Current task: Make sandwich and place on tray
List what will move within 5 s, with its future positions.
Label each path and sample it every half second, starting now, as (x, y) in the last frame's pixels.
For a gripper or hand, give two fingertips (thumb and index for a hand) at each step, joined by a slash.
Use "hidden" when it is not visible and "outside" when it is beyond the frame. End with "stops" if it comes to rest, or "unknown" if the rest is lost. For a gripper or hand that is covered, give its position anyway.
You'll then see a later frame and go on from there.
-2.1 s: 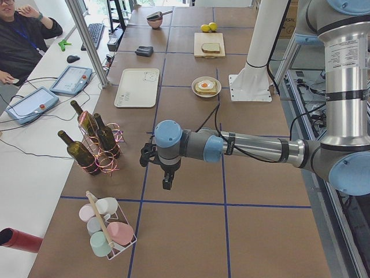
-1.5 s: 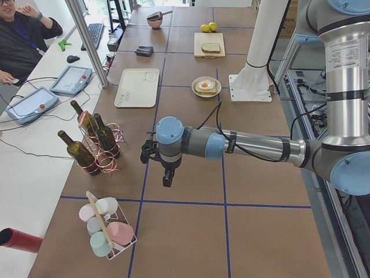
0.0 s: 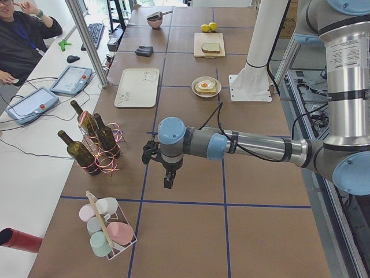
robot's right gripper: (190, 8)/(188, 5) (190, 20)/(188, 18) (196, 33)/(195, 31) (207, 41)/(205, 38) (211, 44)/(210, 42) (212, 46)/(211, 44) (212, 46)/(211, 45) (212, 46)/(212, 46) (213, 44)/(213, 44) (211, 41)/(211, 41) (207, 43)/(207, 43)

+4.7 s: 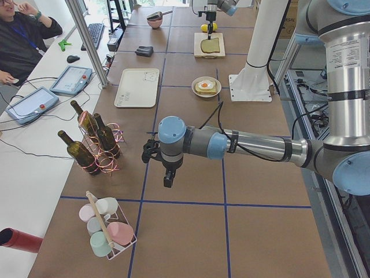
plain bread slice: (210, 46) (206, 54) (202, 62) (203, 69) (206, 75) (207, 78) (207, 81) stops
hand on the right: (20, 10)/(14, 4) (20, 10)/(14, 4) (20, 10)/(14, 4) (20, 10)/(14, 4) (19, 10)/(14, 4) (19, 10)/(14, 4) (19, 10)/(14, 4) (18, 10)/(13, 4) (18, 10)/(12, 6) (18, 12)/(12, 9) (18, 14)/(11, 11)
robot's left gripper: (170, 184)/(176, 165) (170, 184)/(176, 165) (170, 184)/(176, 165) (170, 184)/(176, 165) (170, 185)/(176, 165) (170, 185)/(176, 166) (170, 184)/(176, 165) (170, 184)/(175, 165) (160, 175)/(167, 156) (150, 166)/(160, 149) (148, 153)/(159, 138)
robot's right gripper: (210, 41)/(210, 41) (205, 46)/(205, 46) (201, 54)/(200, 54) (206, 66)/(206, 66) (209, 73)/(209, 73) (207, 75)/(207, 75) (206, 76)/(206, 76) (203, 74)/(203, 71) (192, 62)/(190, 57) (186, 41)/(183, 36) (191, 22)/(188, 18)

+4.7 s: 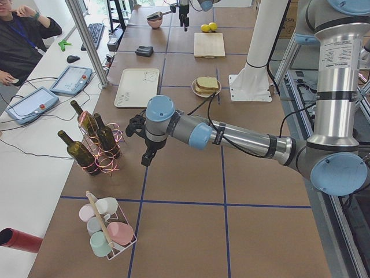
hand on the right: (18, 13)/(12, 10) (17, 14)/(11, 11) (17, 15)/(11, 12) (17, 15)/(11, 12) (17, 15)/(11, 12) (17, 15)/(11, 12) (16, 17)/(12, 14) (19, 20)/(17, 20) (23, 28)/(24, 31) (27, 47)/(28, 50) (31, 55)/(31, 59)
robot's left gripper: (148, 164)/(159, 147) (151, 147)/(161, 131) (165, 126)/(171, 111) (177, 108)/(181, 93) (190, 99)/(191, 86) (200, 101)/(199, 89) (202, 100)/(202, 93) (206, 100)/(206, 94) (208, 99)/(208, 95) (208, 97)/(208, 97) (208, 95)/(208, 94)
robot's right gripper: (187, 34)/(183, 29) (194, 19)/(191, 14) (199, 10)/(196, 6) (199, 5)/(197, 0) stops

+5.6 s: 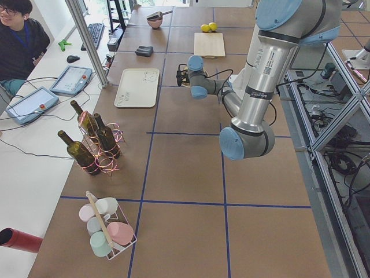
plain bread slice: (193, 75) (173, 72) (153, 69) (145, 72) (140, 76) (137, 80) stops
round white plate: (194, 79) (173, 76) (153, 72) (145, 76) (139, 81) (136, 85) stops
bread slice with fried egg: (193, 79) (173, 76) (153, 72) (144, 76) (139, 81) (136, 85) stops
hand on the left: outside outside (4, 79)/(2, 83) (6, 78)/(4, 82) (8, 77)/(6, 82) (9, 76)/(8, 81) stops
robot's left gripper: (194, 89)/(194, 88) (176, 84)/(176, 83) (157, 81)/(157, 80) (142, 83)/(142, 83) (137, 91)/(137, 91) (136, 93)/(136, 92) (136, 94)/(136, 89) (134, 92)/(135, 80) (136, 86)/(138, 74) (138, 93)/(143, 81) (132, 112)/(141, 100)

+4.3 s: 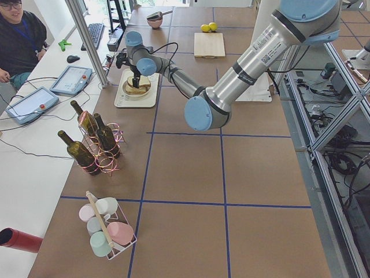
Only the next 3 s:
robot's left gripper: (138, 88)/(141, 76) (135, 100)/(142, 88) (131, 128)/(141, 116) (144, 165)/(152, 149) (165, 191)/(170, 171) (170, 202)/(174, 181) (173, 205)/(176, 184)

